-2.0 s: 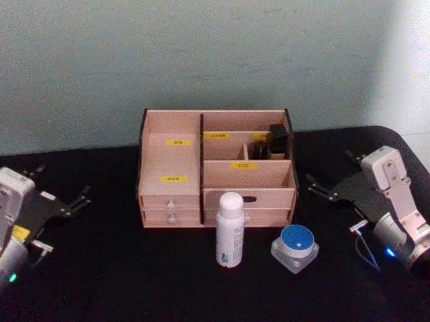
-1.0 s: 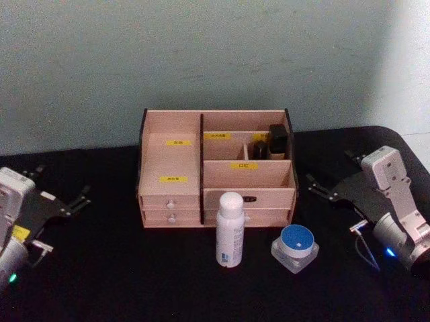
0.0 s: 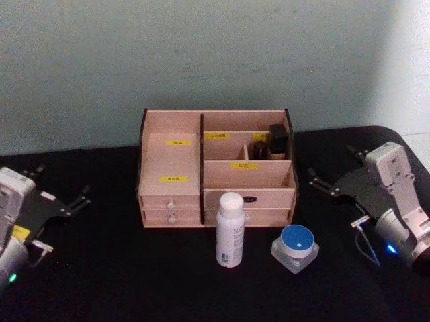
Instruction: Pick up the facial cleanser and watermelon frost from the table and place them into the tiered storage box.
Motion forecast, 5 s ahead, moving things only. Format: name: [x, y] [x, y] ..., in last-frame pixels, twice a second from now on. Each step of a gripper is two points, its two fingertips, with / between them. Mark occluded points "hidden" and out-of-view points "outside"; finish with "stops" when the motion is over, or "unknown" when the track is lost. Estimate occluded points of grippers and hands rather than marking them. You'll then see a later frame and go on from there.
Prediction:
robot's right gripper: [313, 170]/[350, 148] [311, 164]/[349, 140] [288, 209]/[318, 173] [259, 237]/[285, 199] [241, 243]/[265, 208] [227, 242]/[250, 210] [217, 239]/[241, 207] [216, 239]/[240, 207] [219, 234]/[237, 210] [220, 231]/[234, 212] [221, 228]/[235, 209]

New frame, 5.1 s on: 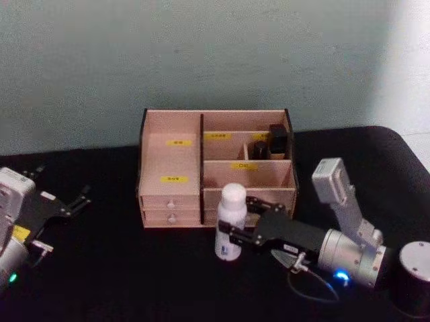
white spray bottle: [231, 222] [241, 146] [244, 112] [236, 120] [233, 128] [232, 138] [232, 144] [232, 144] stops
robot's right gripper: [223, 221]/[237, 202] [233, 142]/[250, 127] [235, 110]/[254, 97] [226, 118]/[244, 105] [221, 126]/[239, 114] [222, 139]/[239, 126] [224, 143]/[241, 130] [223, 143]/[241, 130] [218, 148]/[247, 126] [220, 139]/[251, 117] [238, 141]/[269, 115]

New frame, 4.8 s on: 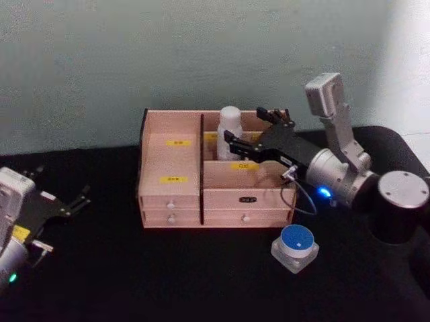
robot's right gripper: [228, 134]/[260, 111] [257, 161]/[288, 132] [283, 206]/[312, 173] [290, 236]/[317, 206] [289, 250]/[315, 222] [288, 255]/[314, 228] [286, 252]/[312, 226] [283, 252]/[309, 226] stops

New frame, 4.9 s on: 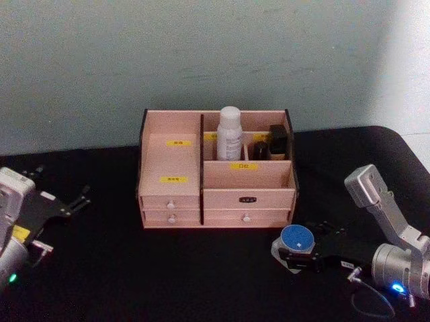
clear jar with blue lid: [295, 249] [295, 249] [295, 249] [282, 236] [261, 215] [230, 189] [195, 170] [178, 164] [171, 160] stops
robot's right gripper: [282, 252]/[309, 227] [285, 248]/[304, 230] [285, 248]/[304, 230] [281, 241]/[299, 222] [260, 220]/[277, 199] [222, 189]/[239, 167] [186, 171]/[203, 149] [165, 166]/[182, 144] [161, 161]/[179, 142] [163, 158]/[181, 140] [164, 158]/[182, 140]

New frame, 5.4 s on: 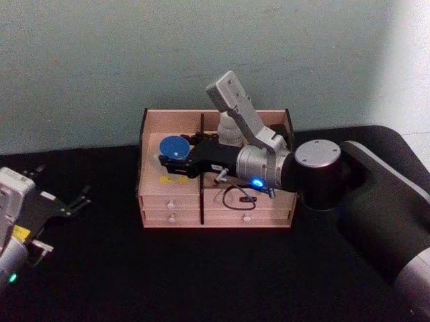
robot's right gripper: [164, 158]/[182, 139] [160, 162]/[186, 136] [164, 153]/[190, 125] [209, 189]/[232, 155] [303, 166]/[337, 142] [330, 166]/[369, 147] [323, 181]/[359, 160] stops

